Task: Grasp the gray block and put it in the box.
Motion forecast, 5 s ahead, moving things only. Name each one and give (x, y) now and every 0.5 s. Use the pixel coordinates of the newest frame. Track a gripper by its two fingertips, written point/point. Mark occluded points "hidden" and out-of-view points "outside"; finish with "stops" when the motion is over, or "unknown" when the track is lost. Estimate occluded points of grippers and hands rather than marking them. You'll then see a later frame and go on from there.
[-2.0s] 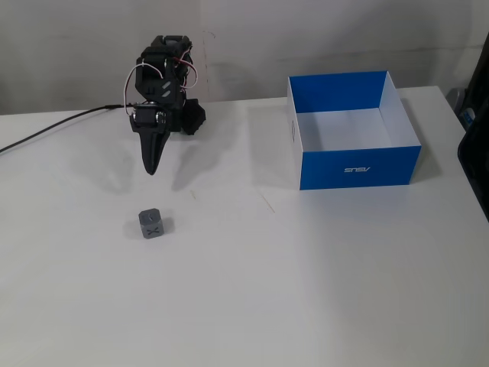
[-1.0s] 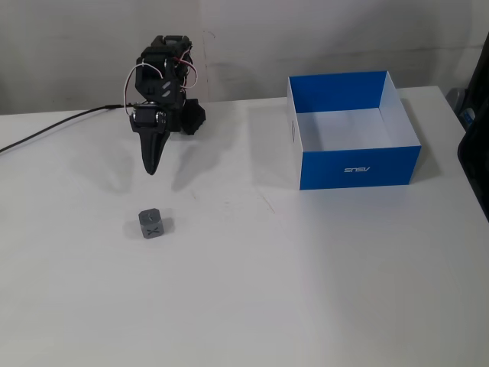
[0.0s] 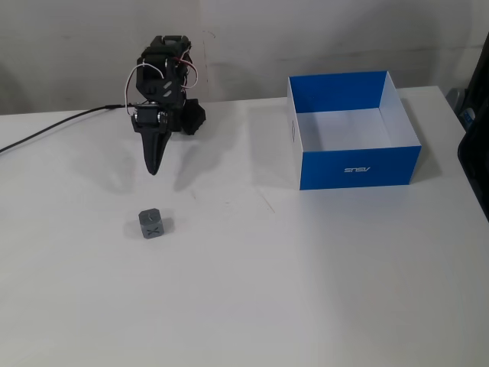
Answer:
black gripper: (152, 174)/(155, 174) (156, 174)/(158, 174) (160, 174)/(161, 174) (153, 180)/(155, 180) (145, 185)/(149, 186) (140, 190)/(144, 191) (139, 195)/(145, 196) (140, 199)/(158, 202) (141, 203)/(167, 208) (140, 207)/(170, 212) (139, 210)/(172, 216)

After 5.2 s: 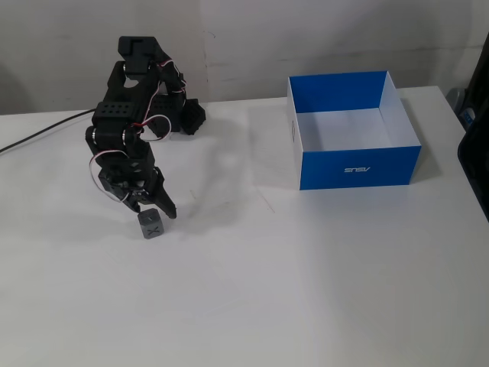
gray block: (151, 223) (151, 223) (152, 224) (151, 223) (149, 224) (157, 216) (180, 193) (209, 168) (264, 132) (290, 109) (299, 97)
black gripper: (138, 212)/(173, 218) (134, 214)/(169, 221) (135, 218)/(169, 226) (136, 222)/(168, 229) (136, 223)/(166, 231) (144, 216)/(174, 224) (167, 194)/(198, 203) (196, 170)/(227, 178) (249, 138)/(283, 140) (275, 115)/(309, 114) (283, 104)/(316, 101)

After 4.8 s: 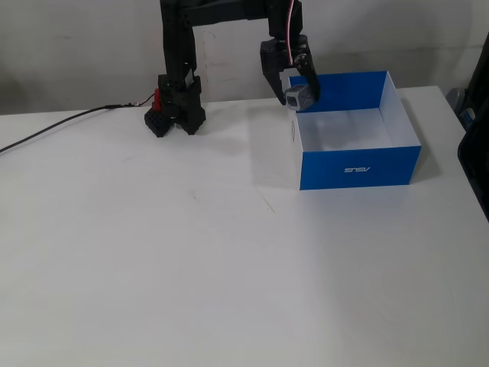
gray block: (300, 97) (298, 97) (315, 126) (385, 138) stops
black gripper: (283, 105)/(317, 101) (282, 104)/(316, 100) (284, 105)/(319, 100) (290, 106)/(325, 102) (269, 115)/(276, 115) (232, 130)/(238, 130) (187, 147)/(190, 148) (169, 155)/(170, 155) (163, 168)/(165, 168) (165, 172)/(167, 172) (161, 173)/(163, 173)

